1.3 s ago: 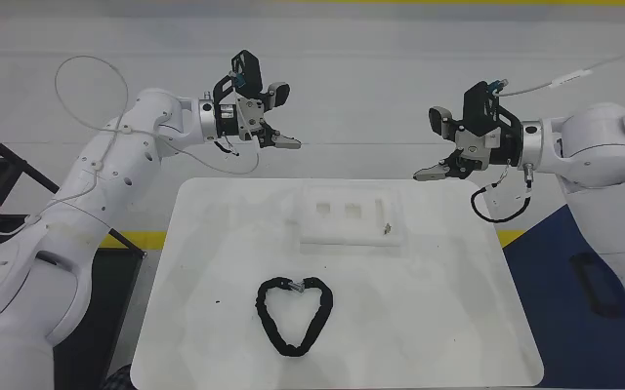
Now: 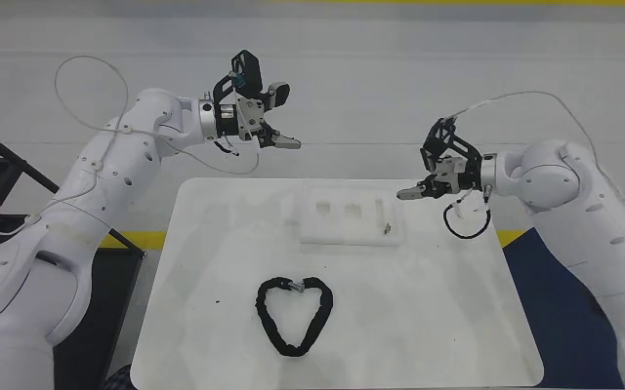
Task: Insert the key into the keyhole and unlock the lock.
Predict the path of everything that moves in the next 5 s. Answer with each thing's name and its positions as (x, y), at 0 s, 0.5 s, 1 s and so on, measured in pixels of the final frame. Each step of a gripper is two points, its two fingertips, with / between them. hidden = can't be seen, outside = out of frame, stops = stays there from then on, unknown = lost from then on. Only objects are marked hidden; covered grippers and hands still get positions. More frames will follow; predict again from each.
small metal key: (388, 229) (388, 229) (388, 229) (388, 229) (388, 229) (388, 229) (388, 229) (387, 228) (382, 225) (378, 221) (368, 216)
robot's right gripper: (398, 199)/(417, 159) (382, 209)/(410, 187) (368, 224)/(402, 211) (368, 225)/(403, 216) (363, 236)/(400, 224) (361, 236)/(398, 226) (371, 236)/(389, 231) (379, 232)/(387, 230) (384, 227)/(385, 227) (378, 222)/(379, 222) (365, 216)/(366, 215)

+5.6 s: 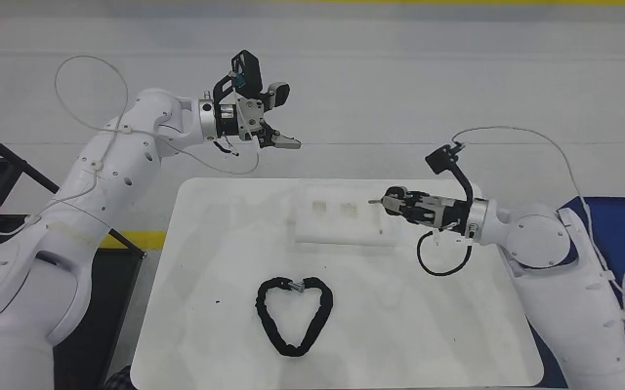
robot's left gripper: (288, 89)/(300, 148) (288, 89)/(300, 148) (289, 92)/(301, 152) (298, 154)/(304, 208) (315, 216)/(305, 270) (309, 238)/(294, 290) (309, 238)/(295, 290) (297, 254)/(288, 307) (296, 258)/(288, 311) (298, 260)/(291, 312) (300, 278)/(300, 282)

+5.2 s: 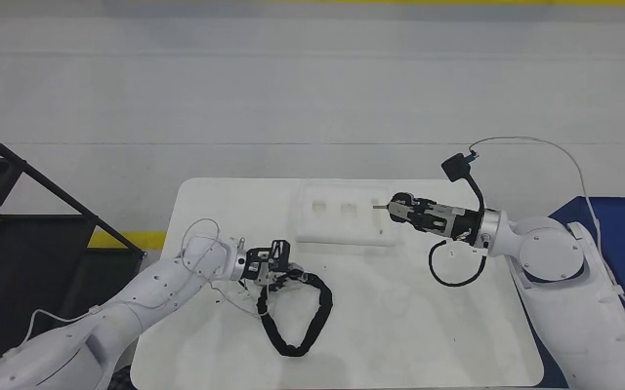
small metal key: (385, 207) (385, 207) (365, 238) (368, 232) (365, 236) (364, 244) (371, 237) (370, 238) (369, 237) (366, 237) (363, 236)
black chain lock: (295, 312) (297, 305) (313, 278) (316, 266) (316, 253) (340, 266) (342, 253) (342, 258) (339, 258) stops
robot's left gripper: (303, 276)/(303, 278) (309, 263)/(309, 265) (325, 254)/(324, 256) (327, 236)/(327, 239) (325, 232)/(325, 234) (350, 237)/(350, 240) (356, 235)/(356, 237) stops
robot's right gripper: (386, 207)/(386, 206) (386, 207)/(386, 207) (365, 237)/(365, 236) (368, 230)/(368, 230) (366, 234)/(367, 233) (362, 244)/(362, 244) (369, 236)/(369, 235) (368, 237)/(369, 237) (369, 235)/(370, 234) (364, 235)/(365, 235) (362, 235)/(362, 234)

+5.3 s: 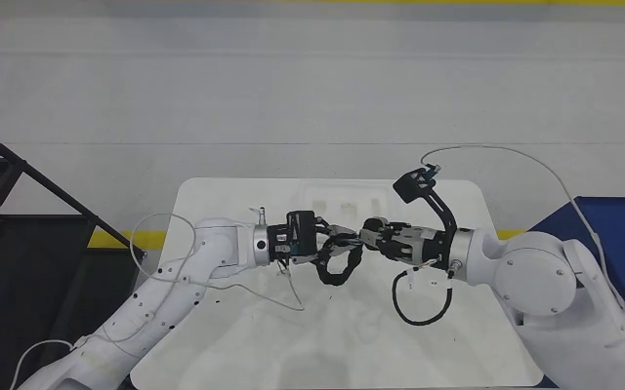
small metal key: (361, 236) (360, 235) (359, 234) (361, 232) (363, 230) (364, 230) (364, 229) (363, 231) (363, 236) (365, 245) (366, 250)
black chain lock: (338, 259) (338, 260) (337, 261) (334, 263) (332, 265) (331, 265) (330, 265) (333, 267) (332, 268) (332, 273) (332, 277)
robot's left gripper: (357, 237)/(358, 239) (356, 236)/(356, 238) (355, 236)/(355, 238) (351, 234)/(352, 236) (346, 236)/(346, 238) (347, 234)/(347, 236) (346, 237)/(346, 239) (351, 240)/(351, 242) (351, 243)/(351, 245) (351, 252)/(351, 254) (352, 253)/(352, 255)
robot's right gripper: (359, 234)/(359, 234) (356, 233)/(357, 233) (351, 232)/(361, 226) (356, 243)/(378, 208) (377, 285)/(382, 221) (375, 287)/(380, 224) (367, 293)/(373, 216) (360, 301)/(362, 223) (367, 292)/(365, 213) (373, 276)/(370, 223) (361, 253)/(361, 249)

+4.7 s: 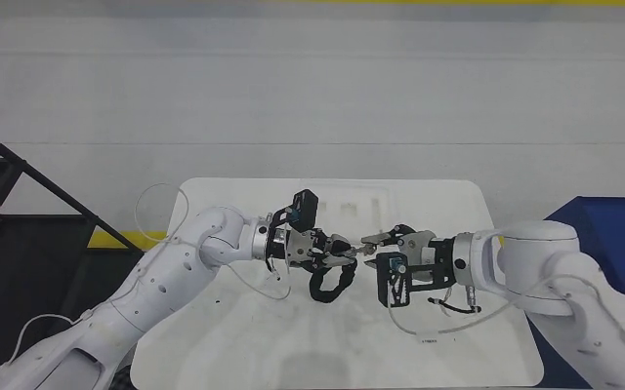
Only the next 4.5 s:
small metal key: (365, 250) (366, 249) (364, 251) (346, 253) (334, 269) (333, 279) stops
black chain lock: (332, 275) (333, 276) (338, 282) (331, 287) (324, 290) stops
robot's left gripper: (352, 254)/(352, 256) (353, 254)/(353, 256) (354, 256)/(354, 258) (332, 251)/(333, 253) (315, 274)/(315, 276) (316, 244)/(317, 288) (314, 165)/(318, 221) (285, 99)/(299, 154) (277, 86)/(293, 140) (277, 86)/(293, 140)
robot's right gripper: (366, 265)/(364, 239) (362, 249)/(362, 248) (360, 250)/(360, 249) (363, 273)/(371, 227) (370, 285)/(376, 217) (371, 278)/(376, 214) (388, 222)/(396, 164) (391, 181)/(400, 124) stops

